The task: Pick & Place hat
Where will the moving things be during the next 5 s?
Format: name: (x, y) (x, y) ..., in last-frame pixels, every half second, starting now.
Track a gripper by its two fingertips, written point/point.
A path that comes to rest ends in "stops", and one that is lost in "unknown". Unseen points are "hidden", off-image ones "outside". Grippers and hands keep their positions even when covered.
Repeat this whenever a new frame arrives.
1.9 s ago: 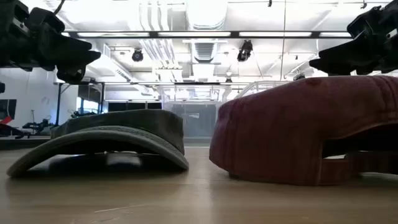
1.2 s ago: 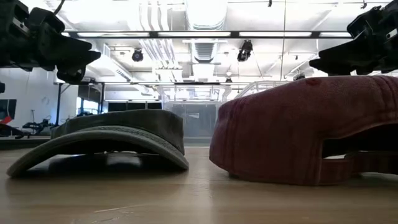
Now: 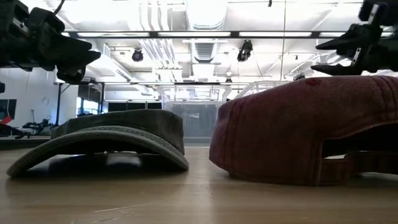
black baseball cap: hidden hidden hidden hidden hidden hidden hidden hidden (325, 23) (312, 36) (291, 69)
maroon baseball cap: (314, 131) (314, 131) (314, 131) (314, 131) (314, 131) (314, 131) (314, 131) (308, 132) (291, 136) (288, 136) (288, 136)
robot's right gripper: (315, 49)/(311, 66) (325, 44)/(324, 65) (349, 49)/(354, 68) outside outside outside outside outside outside (298, 7)/(298, 7) (278, 53)/(278, 53)

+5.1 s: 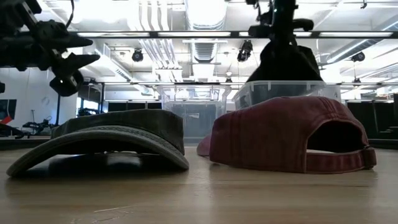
black baseball cap: (285, 76) (279, 80) (269, 86) (262, 88) stops
dark grey visor hat: (107, 139) (107, 139) (107, 139) (107, 139) (107, 139) (107, 139) (107, 139) (107, 139) (107, 139) (100, 139) (80, 136)
robot's left gripper: (95, 58)/(90, 46) (95, 58)/(90, 46) (95, 58)/(90, 46) (95, 58)/(90, 46) (95, 58)/(90, 46) (101, 46)/(99, 34) (107, 43)/(105, 29) (96, 71)/(92, 63) (103, 100)/(98, 97) (89, 128)/(83, 125) (62, 124)/(51, 117)
robot's right gripper: (277, 58)/(277, 58) (257, 62)/(259, 62) (240, 59)/(248, 62) (248, 40)/(256, 44) (265, 53)/(272, 56) (242, 28)/(244, 39) (214, 18)/(226, 38) (182, 28)/(216, 57) (97, 63)/(131, 101) (91, 116)/(116, 153) (116, 110)/(136, 135)

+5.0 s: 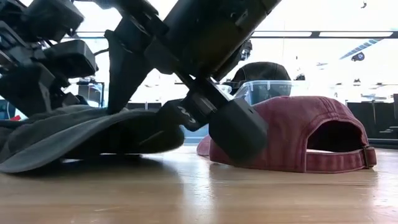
black baseball cap: (262, 90) (262, 90) (262, 90) (262, 90) (266, 102) (266, 110) stops
dark grey visor hat: (80, 136) (104, 95) (199, 20) (254, 14) (290, 76) (291, 101) (293, 101) (297, 102) stops
maroon baseball cap: (288, 136) (284, 136) (284, 136) (284, 136) (284, 136) (284, 136) (284, 136) (284, 136) (285, 138) (317, 145) (323, 141)
robot's left gripper: (62, 124)/(51, 117) (99, 48)/(90, 36) outside outside outside outside (146, 0)/outside (170, 49)/(172, 43) (179, 104)/(182, 100) (183, 107)/(186, 103) (193, 98)/(196, 93)
robot's right gripper: (116, 110)/(136, 135) (132, 59)/(134, 60) outside outside (282, 54)/(283, 54) (281, 93)/(281, 93) (268, 61)/(275, 63) (313, 23)/(322, 35) (319, 78)/(328, 95) (379, 160)/(386, 155) (308, 90)/(325, 96)

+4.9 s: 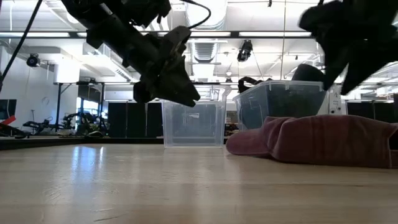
maroon baseball cap: (323, 141) (323, 141) (313, 143) (291, 138) (266, 131) (249, 130) (227, 101) (204, 72) (170, 42) (189, 83) (196, 109)
robot's left gripper: (193, 98)/(196, 93) (179, 112)/(182, 108) (176, 112)/(179, 105) (171, 116)/(174, 107) (162, 127)/(166, 119) (182, 94)/(183, 84) (181, 91)/(182, 86) (174, 29)/(174, 29) (159, 20)/(160, 20) (185, 67)/(185, 67) (180, 69)/(186, 63)
robot's right gripper: (325, 91)/(340, 96) (280, 140)/(299, 146) (265, 155)/(279, 164) (257, 152)/(269, 161) (198, 119)/(209, 131) (206, 124)/(217, 133) (192, 101)/(202, 110) (232, 26)/(238, 38) (249, 3)/(255, 12) (249, 18)/(255, 26) (251, 21)/(258, 29)

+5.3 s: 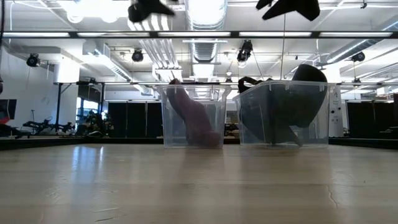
robot's left gripper: (172, 13)/(175, 3) outside (105, 2)/outside (91, 25)/(78, 9) (86, 70)/(75, 57) (87, 49)/(76, 36) (94, 53)/(84, 46) stops
robot's right gripper: (256, 10)/(261, 19) (303, 4)/(307, 11) (320, 21)/(319, 33) (331, 43)/(329, 53) (325, 60)/(323, 70) (325, 70)/(323, 79) stops

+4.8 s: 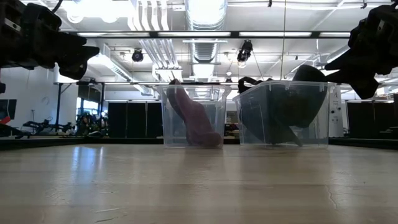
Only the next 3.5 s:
robot's right gripper: (325, 70)/(323, 79) (322, 70)/(321, 79) (319, 42)/(313, 50) (331, 34)/(321, 42) (342, 39)/(328, 45) stops

